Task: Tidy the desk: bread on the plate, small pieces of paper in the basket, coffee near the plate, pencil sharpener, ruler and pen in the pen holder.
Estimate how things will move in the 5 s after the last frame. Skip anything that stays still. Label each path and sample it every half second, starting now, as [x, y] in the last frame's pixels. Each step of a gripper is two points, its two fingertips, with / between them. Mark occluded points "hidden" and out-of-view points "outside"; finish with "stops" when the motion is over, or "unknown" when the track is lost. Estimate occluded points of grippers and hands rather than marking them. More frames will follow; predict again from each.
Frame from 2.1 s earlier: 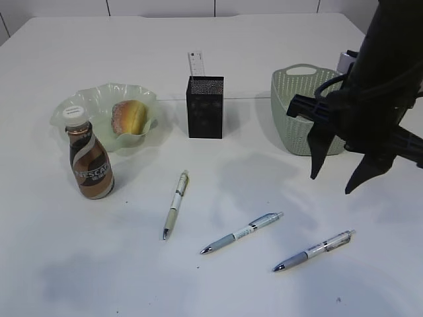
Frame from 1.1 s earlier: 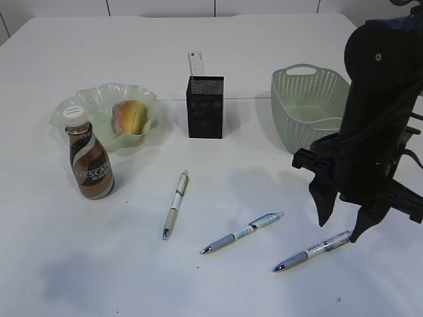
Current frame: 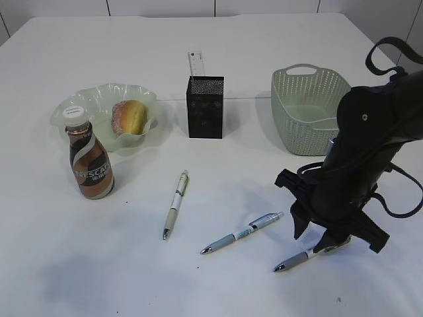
robot's right gripper: [299, 237]/[317, 250] [296, 237]/[314, 250] [292, 239]/[309, 253] [293, 239]/[310, 253] [290, 235]/[314, 255] [298, 234]/[326, 256] [303, 234]/[332, 257] [302, 235]/[329, 257] [299, 238]/[326, 261] [298, 238]/[325, 261] [297, 236]/[323, 259]

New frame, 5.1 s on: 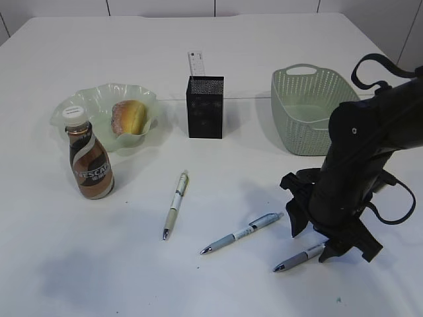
white pen with grey grip: [314, 251] [313, 250] [313, 250] [312, 249] [310, 246] [308, 243] [309, 238] [312, 230] [309, 222] [306, 213] [286, 166]
robot's right gripper: [297, 236]/[323, 259] [297, 240]/[322, 264] [298, 240]/[319, 262] [301, 244]/[315, 258] [299, 244]/[309, 256] [301, 245]/[307, 252] [301, 244]/[308, 250] [307, 235]/[316, 239] [318, 231]/[328, 231] [308, 224]/[316, 223] [278, 175]/[285, 173]

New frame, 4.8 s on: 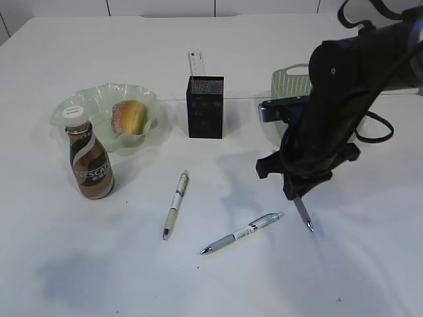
white pen with grey grip: [292, 188] [274, 120] [263, 57] [246, 23] [222, 4] [211, 12] [208, 41] [207, 54] [206, 60] [206, 69] [203, 90]
robot's right gripper: [287, 192]/[294, 190] [270, 127]/[277, 125] [259, 61]/[266, 58] [243, 19]/[250, 17] [223, 4]/[230, 2] [210, 18]/[216, 17] [206, 50]/[212, 49] [205, 61]/[210, 60] [205, 65]/[211, 64] [204, 67]/[211, 65] [202, 67]/[213, 64]

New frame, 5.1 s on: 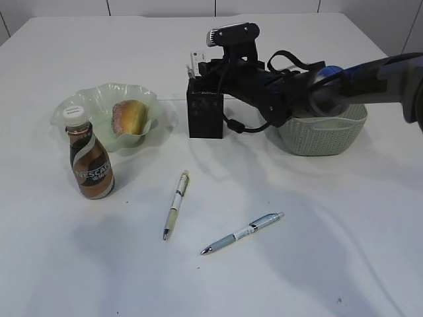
robot's right gripper: [202, 69]/[213, 66] [211, 40]/[223, 38] [234, 49]/[247, 47] [247, 80]/[262, 79] [224, 79]/[241, 82] [268, 159]/[289, 160] [283, 190]/[305, 193] [272, 176]/[291, 187] [254, 208]/[271, 219] [241, 206]/[255, 218] [229, 222]/[245, 235]

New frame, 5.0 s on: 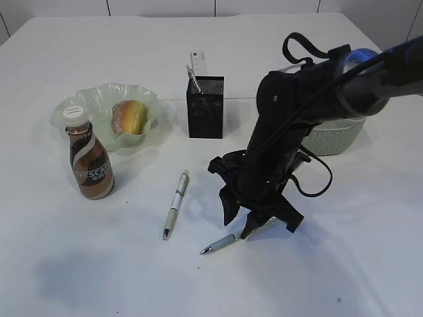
light blue pen: [243, 232] [243, 232] [243, 232] [243, 232] [243, 232] [243, 232] [243, 232] [243, 231] [248, 227] [253, 223] [248, 195]
robot's right gripper: [229, 222]/[245, 235] [234, 223]/[249, 236] [242, 224]/[258, 236] [240, 218]/[255, 231] [243, 219]/[258, 232] [247, 219]/[262, 231] [248, 222]/[263, 234] [249, 223]/[262, 234] [253, 225]/[259, 230] [252, 216]/[259, 218] [248, 188]/[255, 188]

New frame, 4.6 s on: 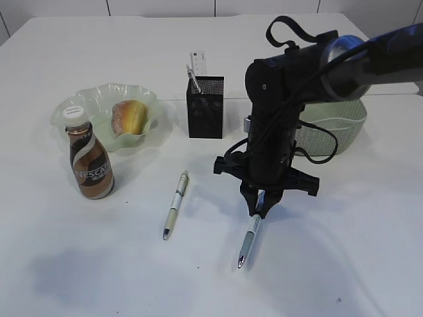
light blue pen: [254, 222] [246, 184] [237, 146] [232, 117] [228, 90] [223, 64] [216, 43] [207, 26] [204, 26] [206, 46] [208, 56]
robot's right gripper: [254, 212]/[261, 213] [240, 174]/[247, 174] [226, 134]/[232, 133] [231, 77]/[238, 76] [229, 32]/[235, 30] [217, 44]/[223, 41] [222, 29]/[227, 27] outside [205, 11]/[210, 9] [204, 29]/[209, 27] [206, 47]/[210, 45]

